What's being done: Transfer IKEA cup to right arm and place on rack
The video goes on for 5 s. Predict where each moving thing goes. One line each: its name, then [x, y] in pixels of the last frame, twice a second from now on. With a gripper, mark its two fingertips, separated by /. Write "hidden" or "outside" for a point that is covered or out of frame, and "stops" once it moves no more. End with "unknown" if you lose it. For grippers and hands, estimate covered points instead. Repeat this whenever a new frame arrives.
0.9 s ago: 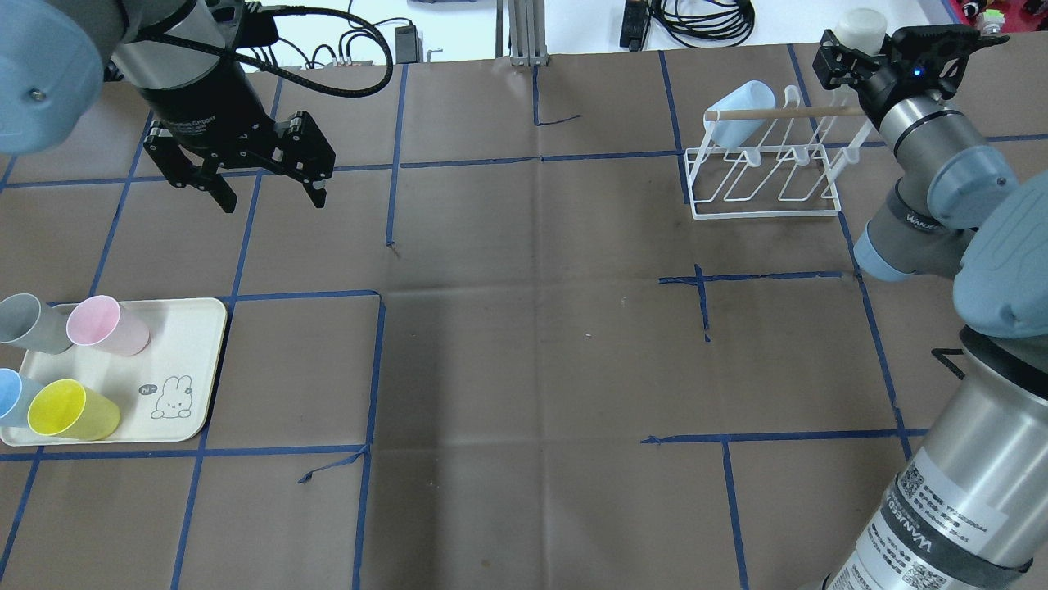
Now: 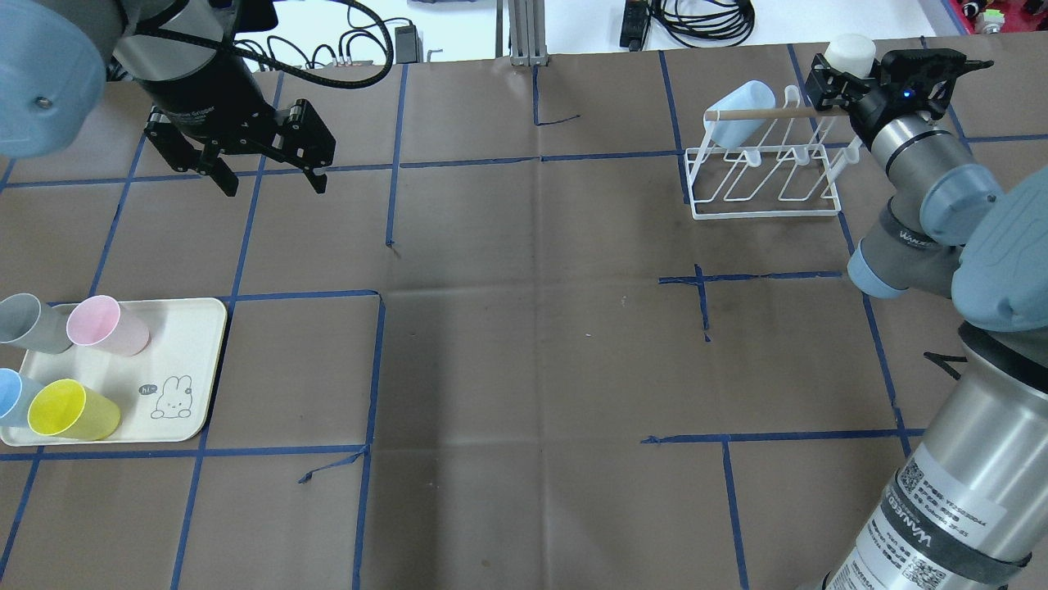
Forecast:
white cup: [847, 62] [824, 119] [825, 112] [820, 110] [820, 110] [820, 110] [820, 110] [820, 110] hidden hidden hidden
robot's right gripper: [820, 58]/[863, 57] [817, 56]/[874, 55] [829, 30]/[890, 29] outside [832, 12]/[901, 21] [777, 61]/[844, 72] [726, 134]/[794, 149] [728, 159]/[809, 167] [719, 177]/[805, 171] [698, 219]/[785, 209] [708, 252]/[795, 243]

